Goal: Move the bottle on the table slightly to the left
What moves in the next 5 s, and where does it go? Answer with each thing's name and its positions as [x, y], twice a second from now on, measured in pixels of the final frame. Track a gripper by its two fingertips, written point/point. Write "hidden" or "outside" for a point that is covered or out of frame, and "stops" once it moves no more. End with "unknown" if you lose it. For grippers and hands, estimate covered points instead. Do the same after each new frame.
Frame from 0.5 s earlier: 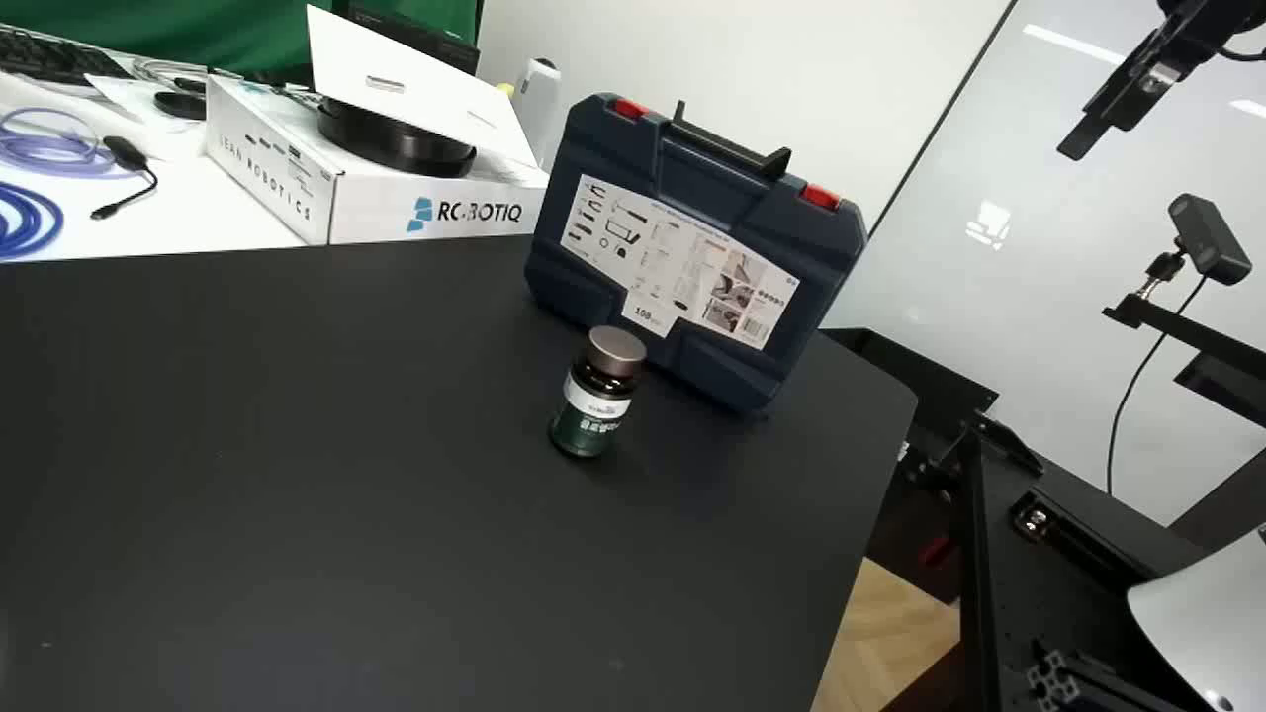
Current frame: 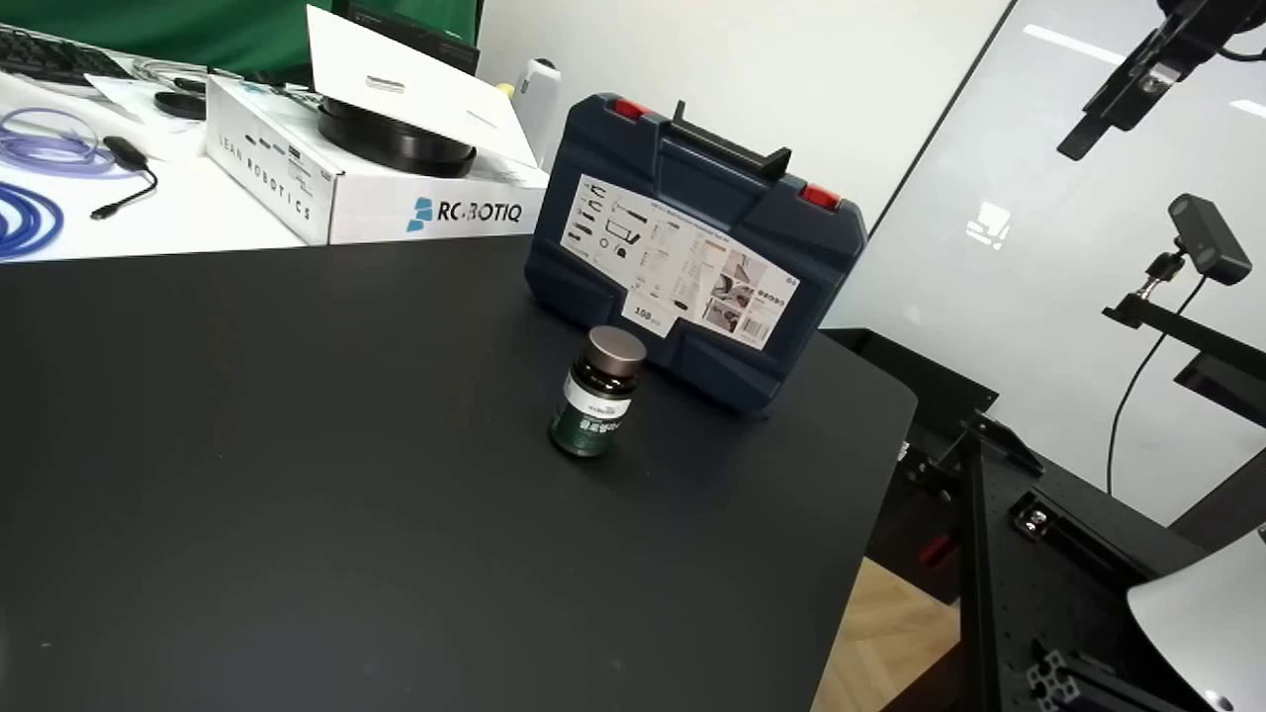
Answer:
dark green supplement bottle: [597, 394] [597, 394] [597, 394] [597, 394] [597, 394] [597, 394] [597, 394] [597, 394] [597, 394] [592, 380] [584, 358]
black two-finger gripper: [1068, 154]/[1088, 115] [965, 158]/[972, 124] [862, 161]/[856, 133] [761, 168]/[745, 144] [690, 184]/[675, 159] [671, 204]/[660, 174] [638, 258]/[634, 220] [628, 305]/[625, 273] [617, 353]/[615, 327] [608, 358]/[607, 335] [600, 336]/[601, 314]

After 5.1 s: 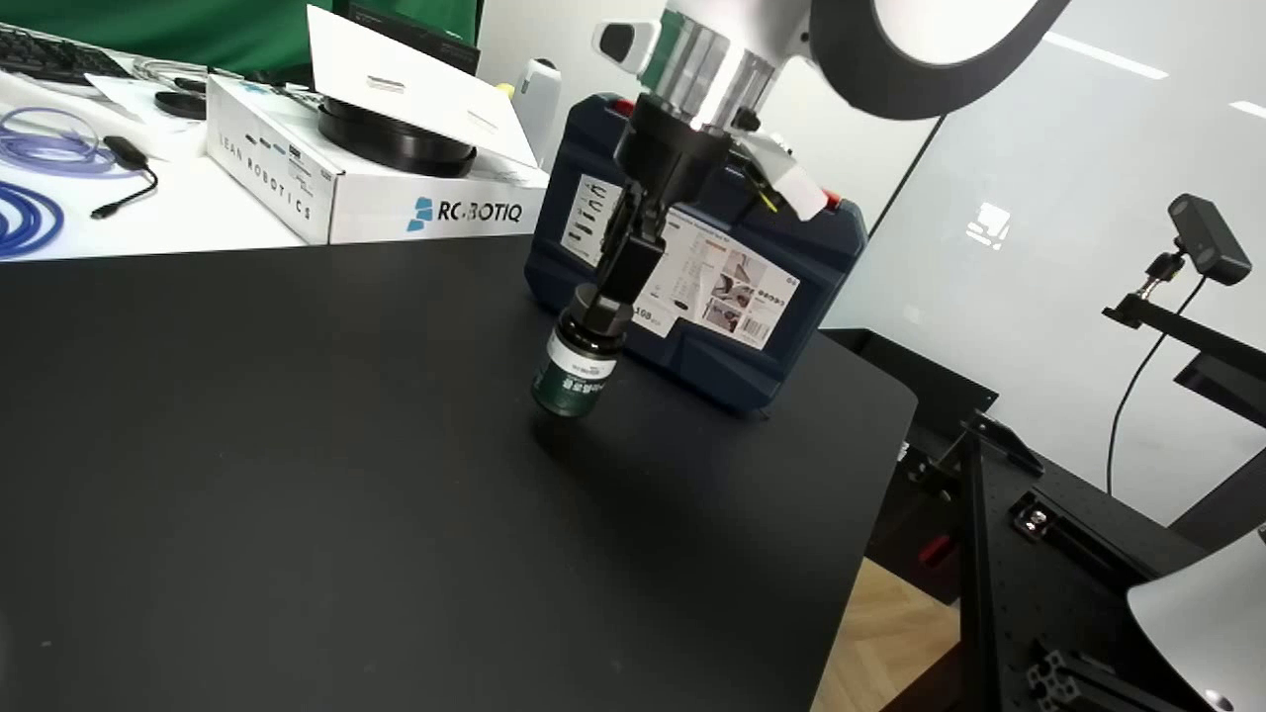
dark green supplement bottle: [582, 352] [441, 334] [301, 316] [199, 311] [172, 329] [145, 348] hidden hidden hidden hidden hidden
black two-finger gripper: [597, 330]/[599, 309] [447, 305]/[461, 278] [296, 280]/[323, 248] [187, 271]/[222, 234] [160, 295]/[192, 254] [133, 318]/[162, 274] outside outside outside outside outside

